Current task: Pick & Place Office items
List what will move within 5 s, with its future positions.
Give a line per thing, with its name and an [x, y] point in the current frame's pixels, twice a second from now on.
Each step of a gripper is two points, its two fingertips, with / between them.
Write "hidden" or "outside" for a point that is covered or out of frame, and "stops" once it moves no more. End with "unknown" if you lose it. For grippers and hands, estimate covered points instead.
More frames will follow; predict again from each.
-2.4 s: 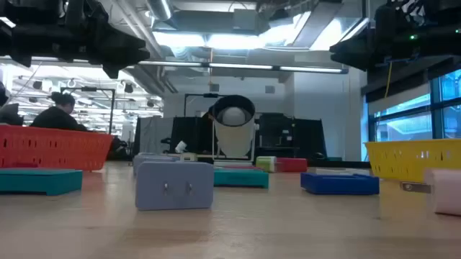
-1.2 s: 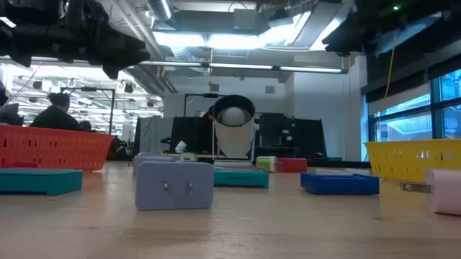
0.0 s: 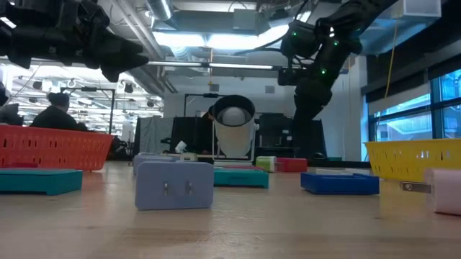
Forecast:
red plastic box: [291, 165] [291, 165] [291, 165] [291, 165] [290, 165] [277, 147] [264, 101] [276, 63] [299, 62] [323, 46] [357, 61]
robot's left gripper: [148, 61]/[144, 52] [148, 64]/[143, 56] [148, 64]/[143, 56] [148, 66]/[143, 58] [147, 67]/[143, 59] [148, 66]/[143, 59] [148, 62]/[143, 54] [149, 55]/[144, 46] [149, 55]/[144, 45] [149, 48]/[143, 38] [149, 48]/[143, 37]
robot's right gripper: [290, 134]/[291, 133] [288, 144]/[287, 140] [290, 159]/[287, 154] [287, 169]/[285, 164] [285, 167]/[284, 165] [268, 151]/[270, 150] [251, 98]/[255, 101] [270, 53]/[274, 60] [295, 67]/[299, 75] [316, 43]/[321, 52] [349, 58]/[355, 66]

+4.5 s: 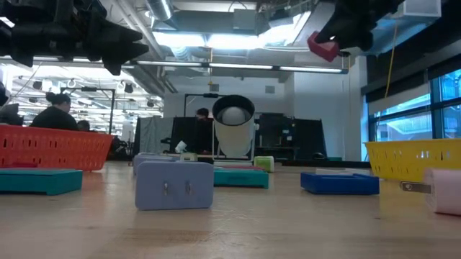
red plastic box: [323, 46] [357, 61] [382, 96] [403, 111] [424, 127] hidden hidden hidden hidden hidden hidden
robot's right gripper: [316, 43]/[321, 52] [349, 58]/[355, 66] [373, 94]/[380, 103] [395, 110]/[402, 120] [414, 129]/[418, 135] [429, 144]/[431, 148] [434, 165]/[432, 165] [439, 173]/[436, 172] [439, 172]/[437, 172] [421, 169]/[422, 167] [396, 135]/[402, 137]

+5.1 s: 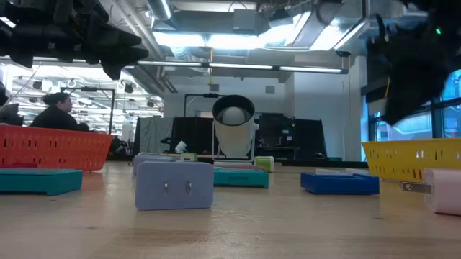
robot's left gripper: [149, 54]/[143, 43] [151, 40]/[143, 26] [151, 51]/[145, 39] [152, 54]/[146, 41] [169, 55]/[166, 44] [195, 83]/[193, 74] [211, 103]/[208, 93] [223, 127]/[219, 121] [230, 147]/[228, 144] [232, 161]/[228, 160] [235, 161]/[232, 161]
robot's right gripper: [382, 120]/[389, 124] [337, 71]/[349, 72] [320, 44]/[336, 49] [314, 39]/[329, 44] [315, 40]/[329, 43] [315, 40]/[329, 43] [315, 40]/[329, 43] [315, 40]/[329, 43] [314, 41]/[327, 45] stops

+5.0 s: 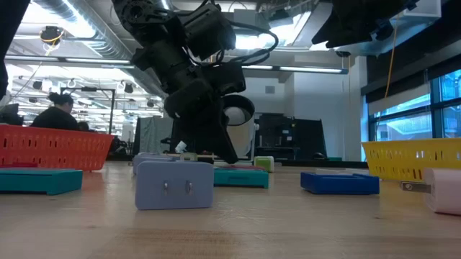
flat red plastic box: [241, 171] [241, 171] [241, 171] [241, 171] [241, 171] [238, 161] [241, 126] [228, 72] [197, 44] [168, 32] [125, 55]
robot's left gripper: [235, 161]/[232, 161] [234, 161]/[232, 162] [230, 179]/[226, 182] [234, 178]/[231, 181] [233, 179]/[231, 180] [232, 163]/[230, 163] [235, 129]/[235, 127] [225, 73]/[225, 66] [191, 58]/[189, 50] [169, 35]/[167, 26] [120, 59]/[117, 52]

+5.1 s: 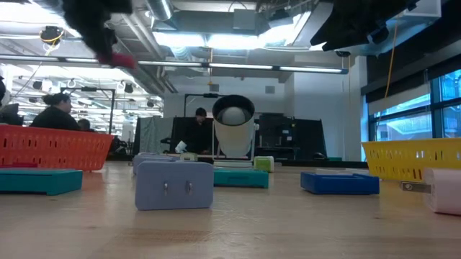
flat red plastic box: [116, 60] [97, 89] [87, 101] [68, 124] [65, 130] hidden hidden hidden hidden hidden hidden
robot's left gripper: [113, 68]/[109, 62] [94, 94]/[89, 89] [83, 107]/[80, 100] [63, 127]/[61, 123] [63, 131]/[61, 127] [53, 146]/[52, 144] [54, 153]/[53, 153] [54, 153]/[53, 152] [89, 122]/[86, 120] [132, 105]/[122, 106] [144, 129]/[132, 131]

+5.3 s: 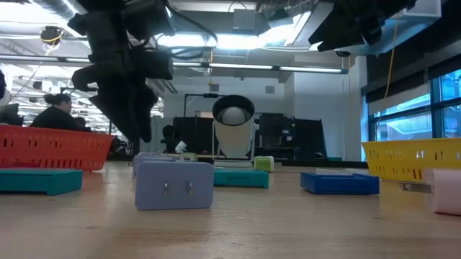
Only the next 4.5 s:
lavender charger: [154, 167] [154, 167] [154, 167] [155, 166] [162, 148] [191, 62] [214, 5] [219, 0] stops
robot's left gripper: [147, 142]/[135, 141] [153, 149]/[142, 146] [156, 165]/[144, 165] [150, 172]/[140, 174] [153, 164]/[141, 159] [179, 98]/[163, 74] [220, 13]/outside [224, 8]/outside stops
robot's right gripper: [310, 42]/[318, 49] [310, 42]/[318, 49] [310, 42]/[317, 50] [310, 41]/[317, 49] [309, 41]/[316, 48] [303, 26]/[305, 30] outside outside/[272, 0] outside outside

